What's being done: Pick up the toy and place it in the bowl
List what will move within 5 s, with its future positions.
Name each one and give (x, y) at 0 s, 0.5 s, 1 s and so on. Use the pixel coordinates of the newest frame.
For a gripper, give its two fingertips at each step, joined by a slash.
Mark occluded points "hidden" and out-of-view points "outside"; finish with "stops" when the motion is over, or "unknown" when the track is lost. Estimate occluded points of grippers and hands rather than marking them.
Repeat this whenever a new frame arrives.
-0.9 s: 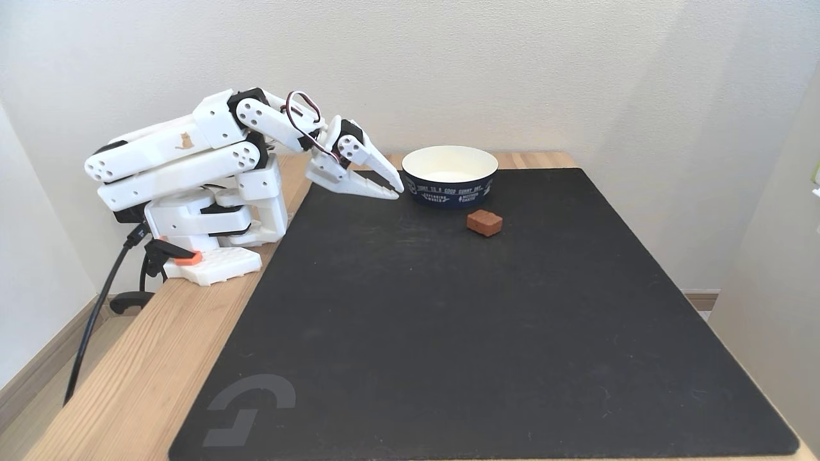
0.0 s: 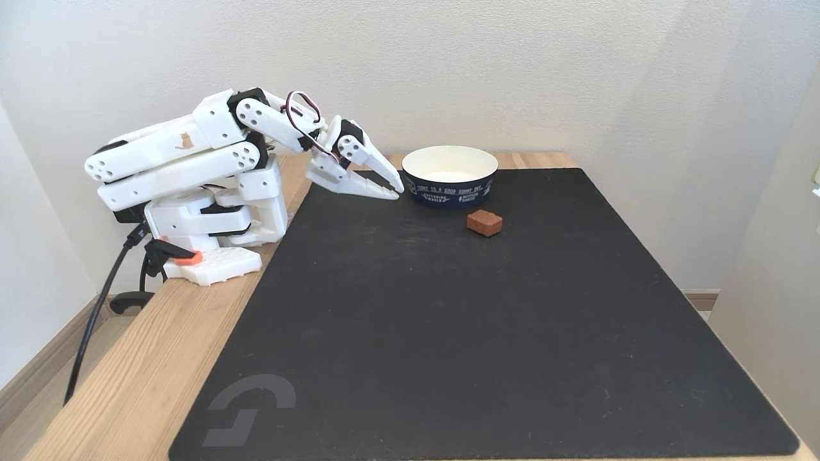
small brown toy block: (484, 223) (484, 223) (484, 223) (484, 223) (484, 223) (484, 223) (487, 221) (489, 220) (475, 124) (456, 172) (451, 185)
white robot gripper: (397, 197)/(402, 191) (396, 198)/(415, 178) (398, 201)/(432, 149) (437, 217)/(483, 162) (448, 210)/(504, 180) (465, 233)/(514, 208) (475, 234)/(508, 215) (479, 230)/(502, 215) (465, 136)/(487, 117) (450, 145)/(475, 122) (451, 148)/(468, 134)

